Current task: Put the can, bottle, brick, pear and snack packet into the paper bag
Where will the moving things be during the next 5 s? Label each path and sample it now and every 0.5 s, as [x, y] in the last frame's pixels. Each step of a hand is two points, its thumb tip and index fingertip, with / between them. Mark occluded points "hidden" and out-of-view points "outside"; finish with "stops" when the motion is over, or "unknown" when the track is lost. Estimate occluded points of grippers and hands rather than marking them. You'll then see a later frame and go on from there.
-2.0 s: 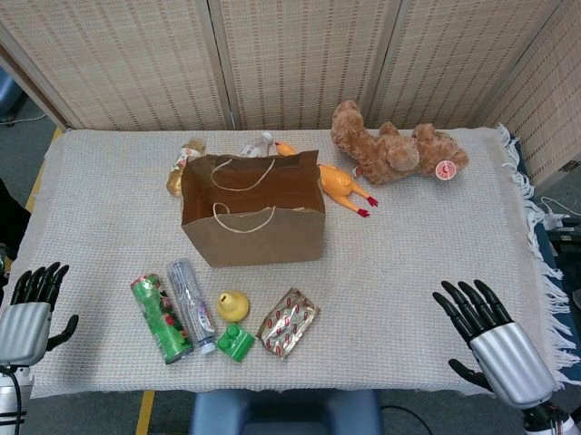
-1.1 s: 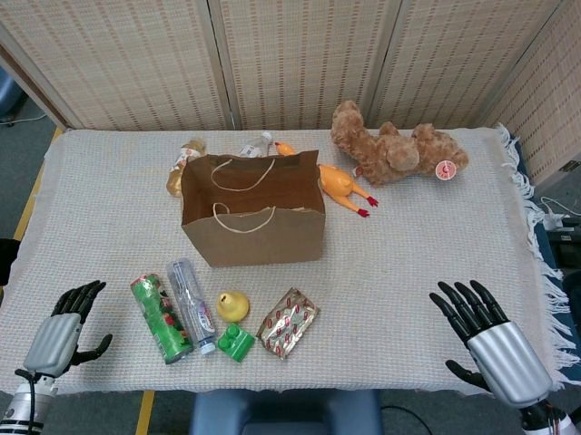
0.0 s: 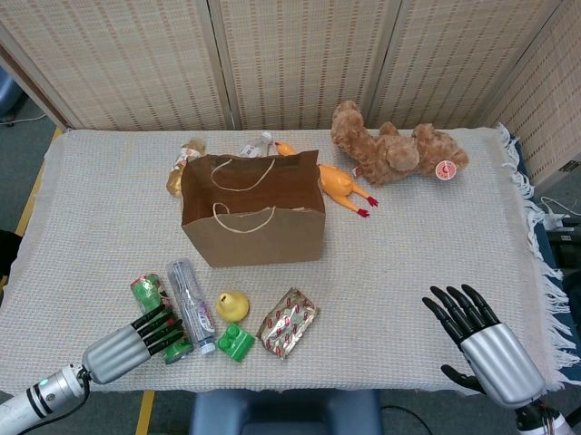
green can: [161, 319] [164, 316] [160, 324] [134, 300] [93, 227] [148, 188] [169, 179] [231, 170] [246, 192] [235, 204] [232, 208]
clear plastic bottle: [192, 304] [201, 301] stops
left robot hand: [163, 349]/[183, 334] [174, 348]/[196, 333] [176, 352]/[199, 336] [156, 329]/[179, 307] [118, 251]/[138, 215] [163, 208]/[140, 149] [182, 198]/[149, 134] [243, 191]/[227, 130] [254, 212]/[251, 157] [232, 214]/[226, 156] [152, 220]/[144, 167]
right robot hand: [442, 366]/[423, 298] [441, 367]/[422, 298] [441, 365]/[423, 296] [442, 367]/[424, 298] [439, 371]/[420, 302] [437, 372]/[415, 304] [438, 372]/[418, 304] [437, 371]/[415, 303] [437, 367]/[416, 299] [435, 370]/[413, 302] [435, 372]/[412, 304]

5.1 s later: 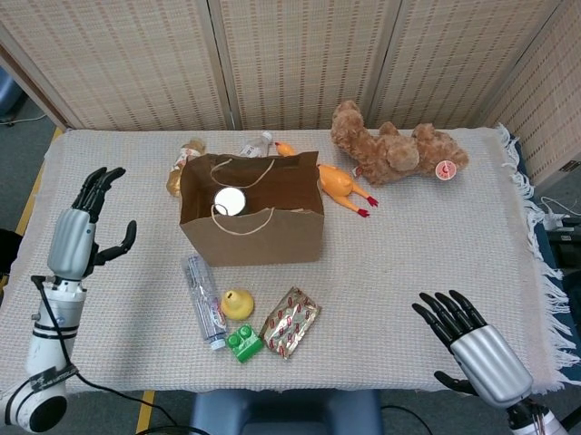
clear plastic bottle: [205, 301] [205, 301] [205, 301] [205, 301] [205, 301] [202, 303] [198, 308] [191, 318] [179, 318] [163, 307] [137, 264]
yellow pear: [237, 304] [237, 304] [237, 303] [238, 299] [236, 292] [225, 284] stops
left robot hand: [133, 222]/[124, 170] [124, 305]/[146, 270] [178, 330]/[202, 320] [214, 320]/[237, 312] [210, 308]/[233, 298] [191, 297]/[212, 284] [184, 304]/[205, 293] [183, 314]/[205, 304] [173, 315]/[195, 304] [157, 305]/[176, 291] [127, 268]/[145, 247]

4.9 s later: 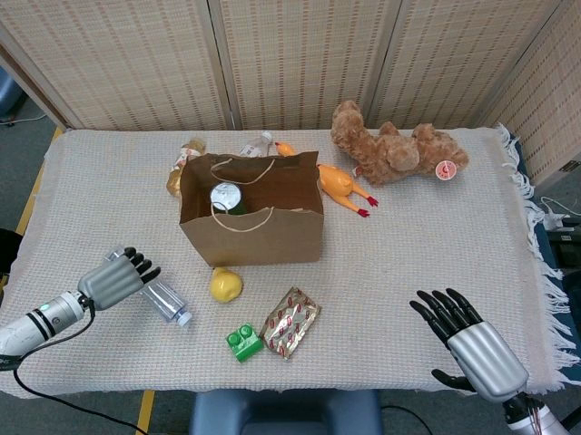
clear plastic bottle: [147, 285] [96, 176] [126, 158] [189, 151] [247, 185] [290, 194] [299, 201] [300, 205] stops
left robot hand: [141, 286]/[160, 269] [74, 192]/[86, 156] [122, 185]/[119, 149] [185, 179]/[179, 148] [235, 211]/[230, 180] [238, 223]/[235, 172] [219, 224]/[217, 169] [168, 243]/[172, 196] [137, 315]/[156, 281] [153, 388]/[179, 343] [179, 387]/[205, 342]

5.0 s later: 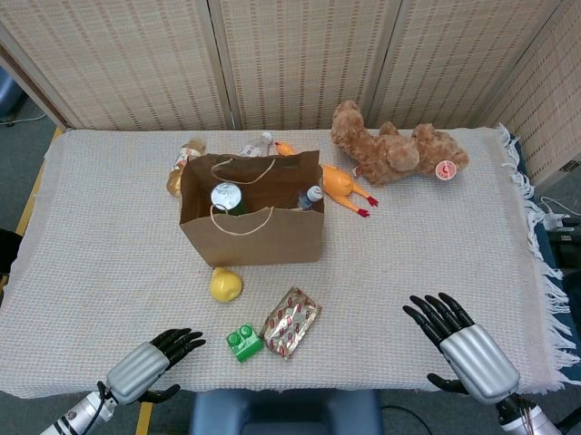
green toy brick: [244, 343] [244, 343] [244, 343] [244, 343] [244, 343] [245, 343] [247, 343] [246, 343] [232, 329] [191, 288] [157, 226]
left robot hand: [179, 387]/[205, 342] [207, 378]/[229, 333] [223, 375]/[241, 328] [236, 377]/[251, 327] [246, 372]/[257, 322] [251, 368]/[260, 319] [257, 364]/[263, 314] [254, 358]/[262, 322] [242, 340]/[246, 308] [202, 297]/[202, 263] [173, 236]/[164, 198]
right robot hand: [428, 375]/[403, 307] [431, 371]/[408, 302] [430, 370]/[408, 301] [432, 369]/[409, 299] stops

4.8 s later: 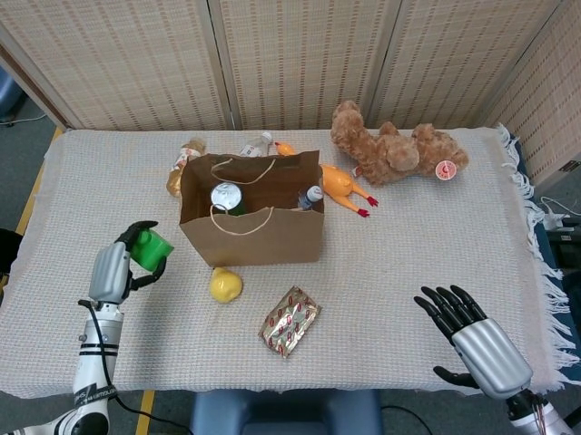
green toy brick: [150, 249] [169, 191] [234, 189] [275, 189] [271, 196] [258, 202] stops
left robot hand: [164, 258]/[157, 223] [185, 202]/[175, 160] [247, 201]/[246, 160] [286, 204]/[287, 156] [290, 207]/[288, 149] [268, 199]/[266, 140] [170, 226]/[170, 176] [174, 305]/[184, 260] [210, 321]/[228, 279] [238, 315]/[262, 277] [229, 303]/[249, 269]
right robot hand: [434, 368]/[414, 298] [433, 368]/[412, 298] [436, 363]/[417, 292] [438, 361]/[419, 289] [438, 360]/[421, 288] [439, 361]/[422, 289] [436, 366]/[417, 295] [431, 369]/[410, 299] [433, 366]/[413, 295] [436, 362]/[417, 291] [436, 362]/[417, 291]

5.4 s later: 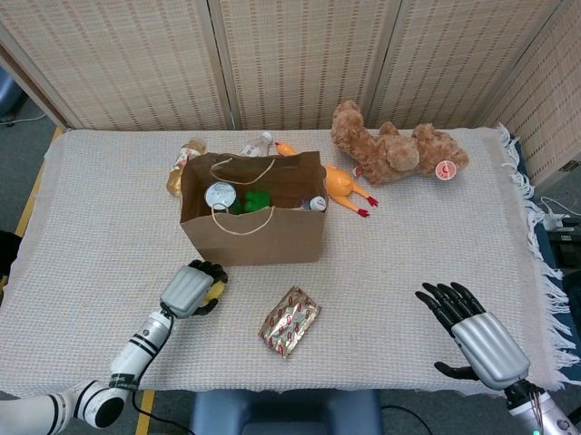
yellow pear: [209, 287] [136, 240] [157, 200] [226, 200] [251, 207] [253, 205] [255, 196] [267, 204] [275, 202] stops
left robot hand: [217, 301]/[226, 279] [150, 250]/[150, 225] [172, 208]/[168, 180] [241, 211]/[241, 183] [268, 223]/[267, 183] [273, 227]/[268, 167] [285, 217]/[282, 157] [253, 219]/[248, 159] [181, 247]/[174, 191] [166, 311]/[177, 270] [188, 354]/[221, 331]

